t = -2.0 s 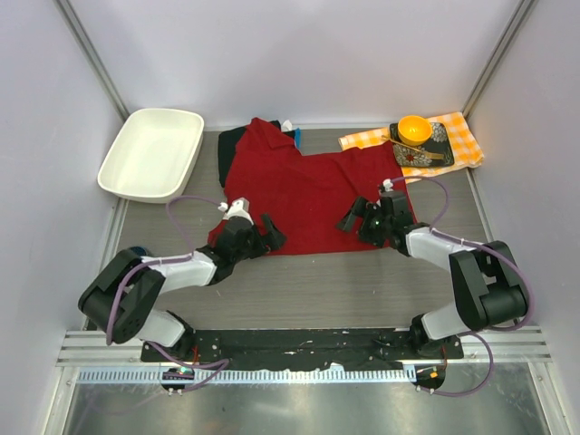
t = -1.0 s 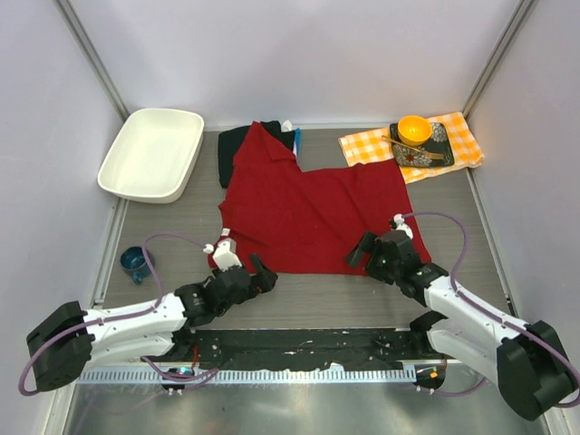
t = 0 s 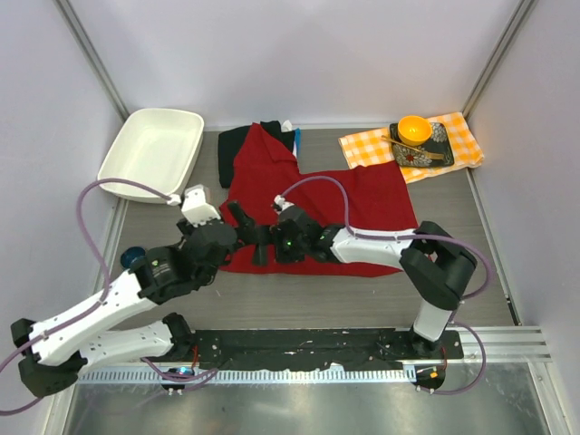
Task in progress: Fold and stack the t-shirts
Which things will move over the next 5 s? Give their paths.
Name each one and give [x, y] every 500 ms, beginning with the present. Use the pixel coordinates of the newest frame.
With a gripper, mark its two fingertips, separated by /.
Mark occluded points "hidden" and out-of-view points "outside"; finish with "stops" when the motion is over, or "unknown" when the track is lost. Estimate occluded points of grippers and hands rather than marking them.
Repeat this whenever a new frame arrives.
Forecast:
red t-shirt: [313, 217] [311, 219] [305, 227] [302, 243] [302, 243] [302, 243] [302, 243] [302, 243] [303, 244] [312, 250] [315, 253]
robot's left gripper: [220, 230]/[253, 219] [194, 236]/[227, 224] [195, 239]/[228, 228] [194, 242]/[227, 230] [204, 241]/[237, 231] [290, 244]/[319, 244] [363, 253]/[387, 257] [375, 268]/[399, 274] [380, 275]/[403, 280] [393, 303]/[417, 314] [393, 310]/[419, 326]
robot's right gripper: [254, 261]/[279, 258] [234, 261]/[257, 257] [226, 298]/[249, 285] [222, 325]/[245, 306] [272, 247]/[303, 239] [379, 219]/[412, 231] [415, 215]/[445, 235] [415, 216]/[443, 236] [416, 216]/[445, 236] stops

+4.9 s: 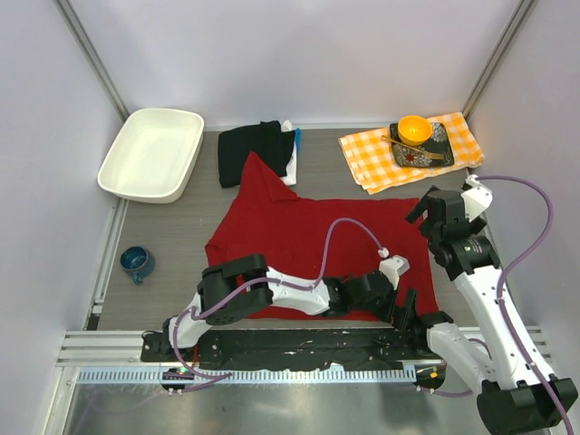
robot's left gripper: [395, 310]/[420, 326] [341, 211]/[371, 215] [257, 153]/[285, 144] [239, 157]/[259, 147] [247, 157]/[262, 150] [251, 158]/[259, 154] [255, 159]/[255, 159] [252, 158]/[252, 158] [249, 159]/[249, 159] [246, 160]/[246, 160] [244, 150]/[244, 150]
robot's right gripper: [418, 213]/[448, 234] [397, 195]/[423, 214] [379, 171]/[405, 187] [379, 184]/[405, 200] [379, 184]/[404, 199] [379, 185]/[404, 200] [383, 189]/[408, 204] [407, 202]/[429, 219] [408, 201]/[426, 215] [412, 200]/[421, 206] [417, 197]/[417, 197]

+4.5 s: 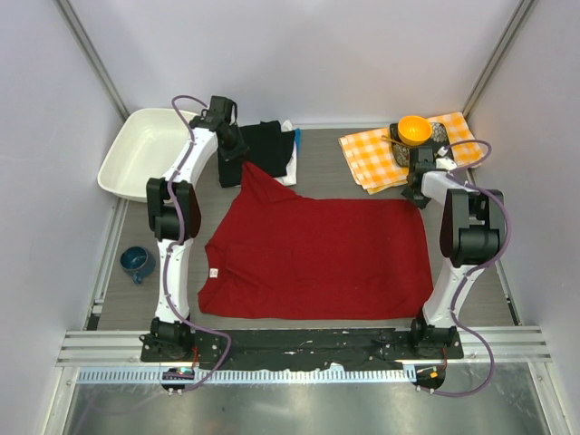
red t-shirt: [315, 253] [317, 246] [319, 240] [322, 240] [320, 254] [319, 259] [319, 259] [319, 259] [319, 259] [319, 259] [322, 255]
robot's left gripper: [246, 159]/[246, 159] [244, 145]/[244, 145] [235, 141]/[235, 141] [236, 174]/[236, 174] [230, 218]/[230, 218] [219, 226]/[219, 226] [201, 258]/[227, 244] [233, 239]/[259, 227] [236, 238]/[262, 225] [205, 236]/[232, 219] [197, 239]/[223, 222]
robot's right gripper: [413, 200]/[420, 205] [417, 195]/[417, 195] [415, 176]/[415, 176] [409, 186]/[409, 186] [420, 218]/[420, 218] [422, 237]/[422, 237] [403, 226]/[428, 241] [368, 214]/[392, 225] [320, 206]/[342, 211] [244, 217]/[263, 218] [225, 243]/[243, 241]

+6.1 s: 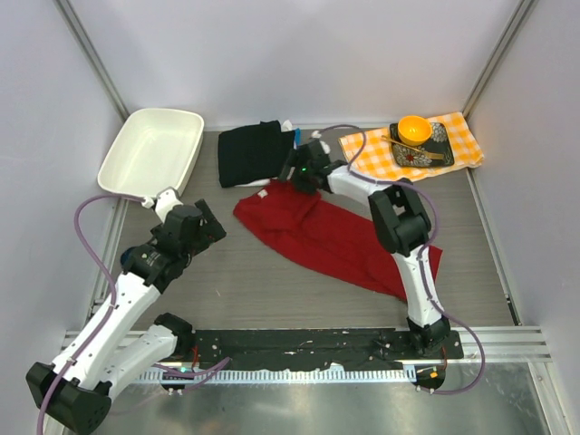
red t-shirt: [336, 238] [369, 236] [377, 229] [377, 228] [377, 228] [377, 228] [374, 231] [354, 246] [337, 254] stops
robot's left gripper: [190, 241]/[219, 225] [193, 239]/[222, 223] [202, 233]/[231, 218] [258, 223]/[284, 213] [362, 225]/[386, 221] [386, 248]/[408, 243] [396, 265]/[418, 262] [350, 286]/[373, 284] [304, 287]/[329, 288] [296, 256]/[321, 256] [270, 253]/[295, 249]
robot's right gripper: [280, 181]/[299, 190] [331, 166]/[348, 178] [330, 143]/[347, 157] [335, 133]/[361, 145] [411, 128]/[444, 148] [404, 166]/[438, 181] [401, 174]/[435, 189] [399, 176]/[433, 190] [368, 192]/[398, 202] [319, 182]/[345, 190] [300, 175]/[321, 185]

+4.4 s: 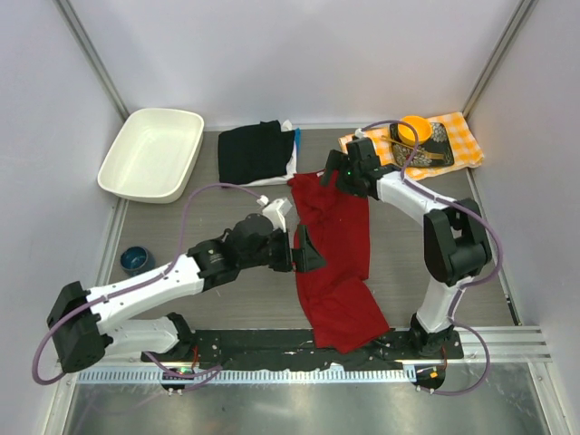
red t-shirt: [337, 254] [337, 255] [336, 253] [337, 235] [336, 227] stops
robot's left gripper: [300, 259]/[325, 261] [271, 253]/[296, 249] [266, 251]/[290, 245] [261, 249]/[286, 243] [269, 249]/[293, 242] [277, 261]/[302, 254] [271, 271]/[296, 263] [272, 273]/[296, 265] [271, 274]/[296, 266] stops
robot's right gripper: [322, 183]/[347, 191] [300, 174]/[322, 183] [295, 162]/[317, 172] [306, 137]/[325, 151] [328, 119]/[352, 131] [357, 203]/[386, 209] [374, 281]/[385, 283] [359, 291]/[369, 293] [358, 299]/[369, 301] [361, 299]/[364, 299] [367, 298]/[367, 298]

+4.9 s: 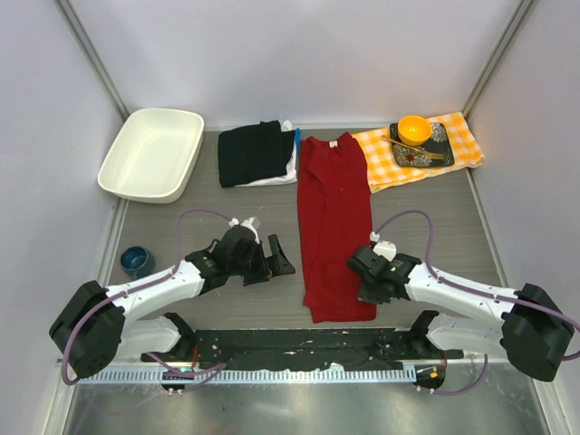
robot's left gripper: [269, 277]/[293, 270] [269, 277]/[293, 269] [276, 279]/[301, 272] [300, 313]/[326, 310] [308, 315]/[329, 308] [313, 309]/[324, 304] [317, 307]/[317, 307] [290, 300]/[290, 300] [300, 301]/[300, 300] [298, 301]/[298, 301] [295, 303]/[295, 303]
robot's right gripper: [365, 298]/[365, 298] [380, 295]/[380, 295] [368, 281]/[390, 288] [356, 274]/[378, 279] [359, 273]/[380, 278] [360, 274]/[381, 279] [361, 276]/[382, 281] [351, 298]/[371, 303] [340, 302]/[356, 309] [343, 310]/[357, 317] [348, 315]/[348, 315]

